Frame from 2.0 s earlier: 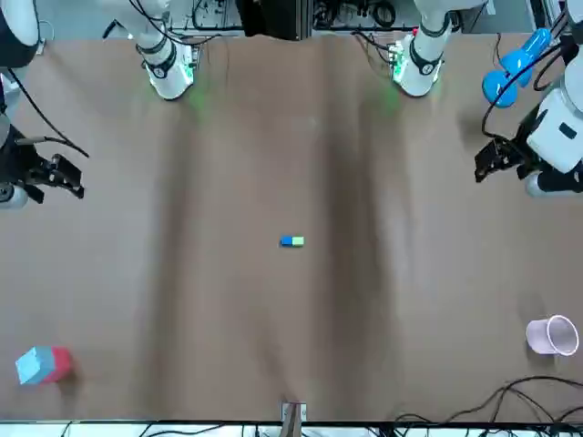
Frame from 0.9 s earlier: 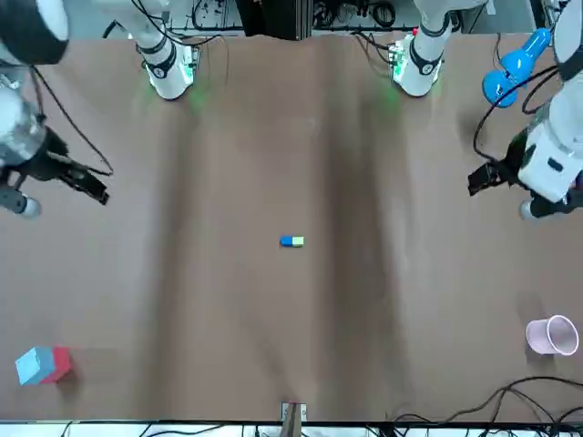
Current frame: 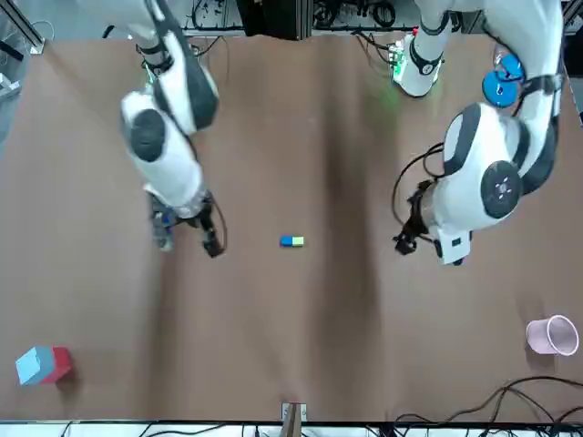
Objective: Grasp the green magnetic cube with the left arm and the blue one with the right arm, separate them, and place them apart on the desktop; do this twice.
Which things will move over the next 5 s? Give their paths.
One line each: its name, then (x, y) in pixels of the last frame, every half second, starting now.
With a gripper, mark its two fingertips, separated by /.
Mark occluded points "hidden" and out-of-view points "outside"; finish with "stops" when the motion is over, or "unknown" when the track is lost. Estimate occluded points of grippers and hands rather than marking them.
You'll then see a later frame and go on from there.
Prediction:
left gripper: (211, 256)/(220, 251) (253, 269)/(261, 267) (279, 257)/(286, 256) (285, 258)/(292, 257) (290, 254)/(298, 252) (286, 251)/(293, 246) (284, 249)/(290, 242) stops
right gripper: (403, 254)/(396, 242) (369, 279)/(362, 268) (338, 272)/(332, 262) (329, 276)/(322, 266) (323, 280)/(316, 270) (314, 271)/(309, 261) (308, 263)/(303, 253) (306, 254)/(303, 243) (304, 247)/(303, 237) stops

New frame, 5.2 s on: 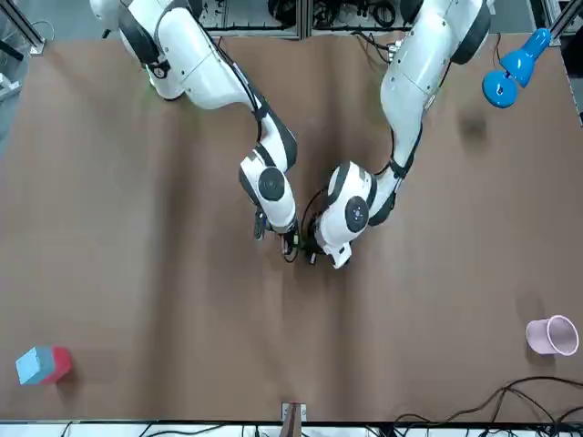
light green magnetic cube: (304, 241) (331, 267) (337, 289) (344, 312) (348, 325) stops
right gripper: (306, 247)/(305, 238) (334, 272)/(332, 263) (341, 294)/(339, 285) (347, 316)/(347, 307) (342, 313)/(341, 304) (319, 272)/(313, 263) (314, 255)/(310, 245) (309, 250)/(306, 240) (304, 246)/(302, 236) (302, 243)/(301, 233) (301, 240)/(300, 231)

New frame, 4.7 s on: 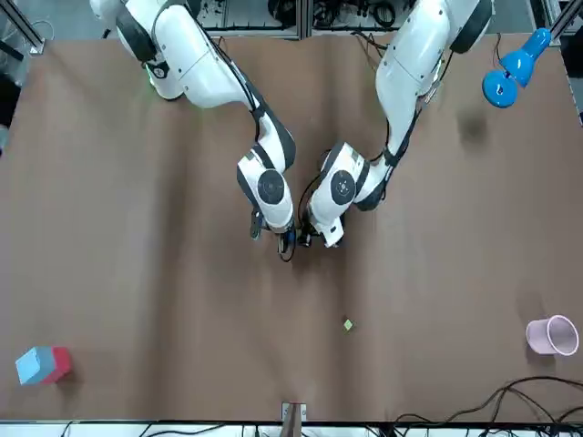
left gripper: (284, 243)/(287, 235) (284, 243)/(287, 235) (284, 243)/(287, 235) (284, 243)/(287, 235) (284, 243)/(287, 235) (284, 244)/(287, 235) (283, 244)/(288, 235) (278, 247)/(283, 238) (268, 251)/(275, 244) (249, 251)/(256, 246) (234, 256)/(241, 250)
right gripper: (302, 242)/(301, 232) (301, 239)/(300, 229) (301, 237)/(300, 228) (301, 236)/(300, 227) (304, 233)/(303, 224) (314, 228)/(313, 219) (325, 222)/(324, 214) (332, 192)/(331, 184) (336, 144)/(335, 137) (336, 120)/(335, 112) (337, 134)/(334, 124)

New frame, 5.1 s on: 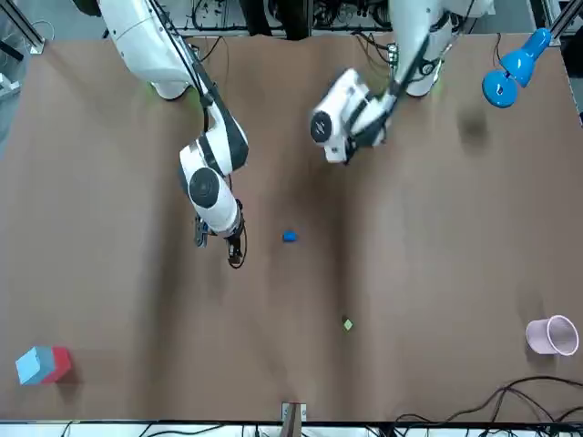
left gripper: (231, 257)/(239, 251) (230, 257)/(237, 251) (230, 257)/(237, 251) (230, 257)/(237, 251) (230, 257)/(237, 251) (230, 257)/(237, 251) (230, 257)/(237, 251) (235, 256)/(242, 251) (253, 253)/(261, 247) (271, 250)/(279, 243) (279, 250)/(287, 241)
right gripper: (337, 138)/(334, 128) (344, 212)/(341, 202) (319, 243)/(315, 233) (305, 249)/(302, 239) (302, 247)/(299, 236) (298, 245)/(296, 234) (295, 242)/(294, 232) (294, 242)/(294, 233) (296, 244)/(296, 235) stops

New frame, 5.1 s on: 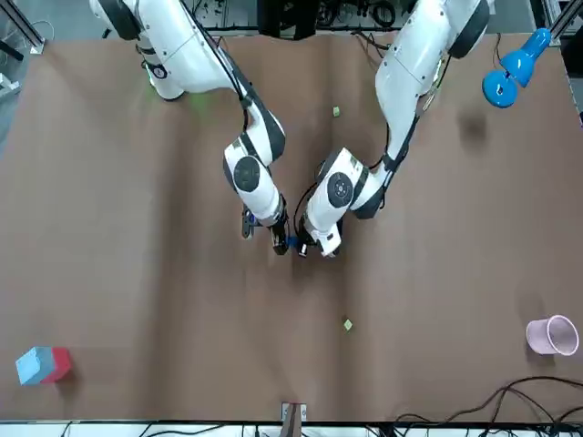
blue magnetic cube: (295, 241) (297, 239) (297, 239) (297, 239) (296, 239) (296, 239) (293, 235) (290, 230) (280, 219) (265, 206) (267, 212)
left gripper: (279, 250)/(287, 241) (281, 250)/(288, 240) (283, 249)/(290, 239) (287, 245)/(291, 236) (288, 243)/(291, 235) (288, 243)/(291, 235) (276, 232)/(279, 224) (261, 218)/(265, 211) (257, 190)/(262, 184) (268, 147)/(273, 141) (268, 129)/(273, 123)
right gripper: (297, 246)/(297, 237) (299, 244)/(299, 235) (299, 244)/(299, 235) (299, 244)/(299, 235) (298, 243)/(298, 234) (298, 243)/(298, 234) (295, 239)/(295, 230) (292, 234)/(292, 225) (282, 224)/(282, 215) (267, 211)/(268, 201) (276, 233)/(274, 224)

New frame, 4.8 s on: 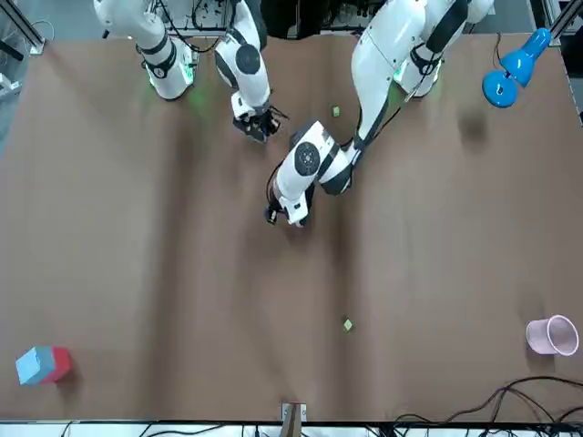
left gripper: (271, 131)/(275, 125) (264, 126)/(269, 119) (262, 125)/(269, 118) (264, 129)/(273, 121) (276, 142)/(282, 132) (271, 181)/(278, 172) (268, 211)/(276, 202) (267, 215)/(274, 207) (265, 215)/(271, 209) (265, 226)/(271, 219) (264, 251)/(271, 245)
right gripper: (269, 218)/(270, 208) (287, 256)/(281, 249) (338, 263)/(331, 257) (372, 245)/(365, 237) (425, 219)/(419, 204) (454, 180)/(450, 167) (460, 177)/(457, 166) (461, 182)/(458, 171) stops

